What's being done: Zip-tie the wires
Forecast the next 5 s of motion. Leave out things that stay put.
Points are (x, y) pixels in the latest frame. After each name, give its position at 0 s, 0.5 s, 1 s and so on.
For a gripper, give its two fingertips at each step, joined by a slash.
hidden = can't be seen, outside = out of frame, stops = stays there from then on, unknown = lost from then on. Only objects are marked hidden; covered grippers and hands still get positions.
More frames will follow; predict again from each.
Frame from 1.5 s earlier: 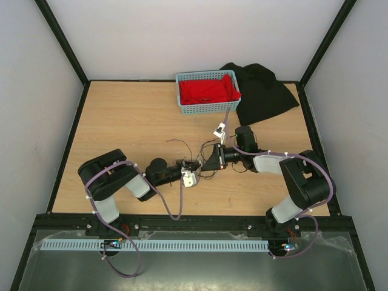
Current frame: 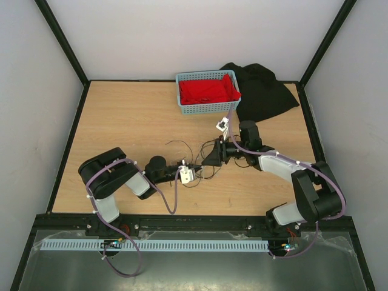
white zip tie: (202, 170) (202, 170) (201, 168) (200, 166) (199, 162) (199, 160) (199, 163) (199, 164) (198, 162) stops
robot's left gripper: (203, 166)/(203, 166) (203, 166)/(203, 166) (203, 166)/(203, 167) (203, 164)/(203, 164) (203, 163)/(203, 163) (201, 166)/(201, 166) (198, 165)/(199, 169) (181, 149)/(191, 165) (177, 143)/(188, 157) (186, 155)/(194, 165) (192, 154)/(196, 160)
robot's right gripper: (202, 163)/(204, 160) (199, 164)/(201, 162) (199, 165)/(200, 165) (197, 156)/(197, 156) (196, 152)/(196, 152) (194, 146)/(194, 146) (196, 155)/(196, 155) (196, 153)/(196, 153) (195, 150)/(195, 150) stops

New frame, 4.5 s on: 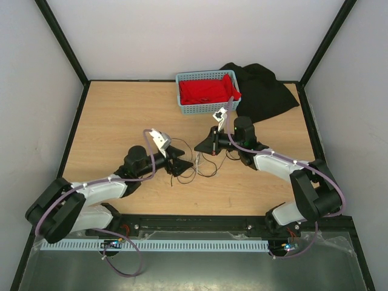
bundle of thin wires: (207, 163) (207, 164) (207, 164) (208, 163) (208, 162) (209, 162) (210, 161) (211, 160) (213, 158) (209, 160) (202, 161)
white zip tie: (197, 161) (197, 161) (196, 161) (195, 157) (195, 156) (195, 156) (194, 154) (190, 151) (186, 148) (181, 148) (176, 144)
robot's left gripper: (185, 153)/(193, 163) (191, 154)/(196, 161) (195, 155)/(198, 159) (196, 155)/(198, 157) (196, 157)/(197, 158) (197, 158)/(198, 159) (198, 163)/(198, 164) (196, 163)/(197, 164) (188, 164)/(189, 165) (183, 160)/(184, 160) (179, 153)/(180, 153)
robot's right gripper: (195, 148)/(195, 148) (193, 149)/(193, 149) (192, 149)/(192, 149) (192, 146)/(192, 146) (192, 143)/(192, 143) (192, 142)/(192, 142) (191, 140)/(191, 140) (191, 135)/(191, 135) (208, 124)/(216, 120) (218, 133)/(232, 126) (204, 163)/(210, 156)

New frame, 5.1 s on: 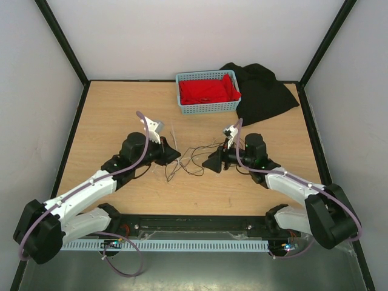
bundle of thin wires: (201, 161) (200, 162) (200, 162) (200, 162) (199, 162) (197, 163) (194, 163) stops
white zip tie: (175, 144) (175, 145) (175, 146) (175, 147) (174, 146) (171, 146) (167, 146) (162, 145) (160, 143) stops
robot's left gripper: (179, 153)/(180, 153) (177, 155)/(178, 155) (177, 155)/(178, 155) (177, 156)/(178, 156) (177, 156)/(179, 157) (176, 158)/(178, 158) (171, 156)/(172, 156) (166, 156)/(167, 156) (163, 153)/(165, 154) (162, 150)/(164, 151) (161, 154)/(162, 154)
robot's right gripper: (202, 164)/(208, 157) (196, 169)/(199, 164) (188, 174)/(193, 165) (183, 181)/(186, 171) (183, 174)/(185, 169) (186, 166)/(186, 166) (196, 164)/(196, 164) (204, 161)/(204, 161) (204, 170)/(204, 170) (198, 161)/(205, 152) (185, 149)/(192, 142)

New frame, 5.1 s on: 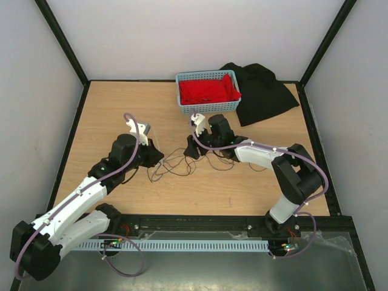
white zip tie: (158, 145) (159, 145) (159, 145) (156, 145) (154, 144) (152, 144) (151, 144) (150, 144) stops
robot's left gripper: (161, 154)/(163, 155) (162, 155)/(164, 155) (163, 156)/(164, 156) (161, 154)/(162, 155) (158, 155)/(160, 155) (157, 154)/(158, 154) (156, 154)/(157, 155) (155, 154)/(157, 154) stops
robot's right gripper: (184, 153)/(190, 146) (175, 163)/(180, 154) (173, 159)/(174, 156) (184, 156)/(184, 156) (197, 149)/(197, 149) (200, 149)/(200, 149) (207, 146)/(207, 146) (208, 146)/(208, 146) (212, 145)/(212, 145) stops

